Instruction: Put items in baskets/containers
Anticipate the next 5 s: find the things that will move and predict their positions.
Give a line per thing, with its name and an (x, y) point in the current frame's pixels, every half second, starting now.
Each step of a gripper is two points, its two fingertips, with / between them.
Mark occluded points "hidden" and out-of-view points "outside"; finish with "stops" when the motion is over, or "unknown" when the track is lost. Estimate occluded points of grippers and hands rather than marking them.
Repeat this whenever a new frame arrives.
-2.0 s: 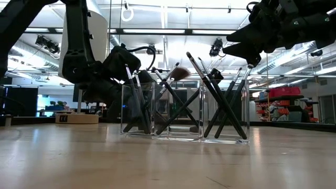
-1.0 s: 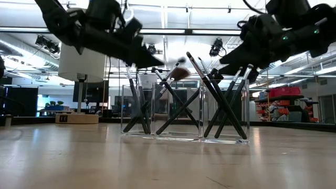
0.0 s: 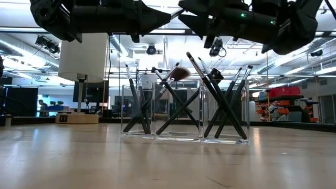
black makeup brush with round head: (169, 18) (169, 18) (173, 29) (196, 20) (189, 25) (177, 55) (173, 75) (174, 85) (177, 92) (186, 98) (187, 100)
robot's left gripper: (169, 20)/(170, 18) (169, 19)/(170, 18) (169, 29)/(170, 26) (154, 54)/(158, 52) (130, 77)/(134, 77) (132, 75)/(136, 75) stops
robot's right gripper: (179, 5)/(179, 17) (173, 3)/(174, 10) (172, 18)/(172, 20) (199, 18)/(198, 20) (187, 8)/(185, 11) (170, 44)/(169, 47) (169, 61)/(168, 63) (167, 62)/(166, 65) (167, 61)/(165, 67) (177, 19)/(172, 33) (248, 9)/(241, 24)

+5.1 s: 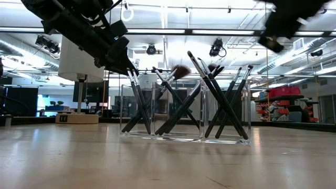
black makeup brush with round head: (187, 100) (187, 100) (180, 101) (174, 102) stops
clear acrylic organizer with brushes: (185, 111) (185, 111) (176, 112) (169, 112) stops
robot's left gripper: (132, 75)/(137, 74) (134, 73)/(138, 73) (134, 73)/(138, 72) (134, 73)/(138, 72) (134, 73)/(138, 72) (134, 73)/(138, 72) (134, 73)/(138, 72) (134, 73)/(138, 72) (134, 72)/(139, 71) (136, 69)/(140, 68) (128, 65)/(129, 64)
robot's right gripper: (268, 17)/(260, 31) (279, 108)/(278, 109) (237, 111)/(237, 111) (227, 113)/(227, 113) (239, 80)/(239, 80) (259, 34)/(259, 34) (272, 41)/(272, 41) (280, 37)/(280, 37) (276, 39)/(276, 39) (275, 40)/(273, 42) (275, 40)/(273, 42)

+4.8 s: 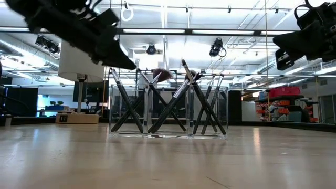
robot's left gripper: (134, 67)/(136, 67) (116, 67)/(116, 67) (114, 54)/(114, 54) (103, 53)/(103, 53) (95, 55)/(95, 55) (90, 51)/(90, 51) (85, 52)/(85, 51) (86, 54)/(86, 54) (87, 50)/(87, 50) stops

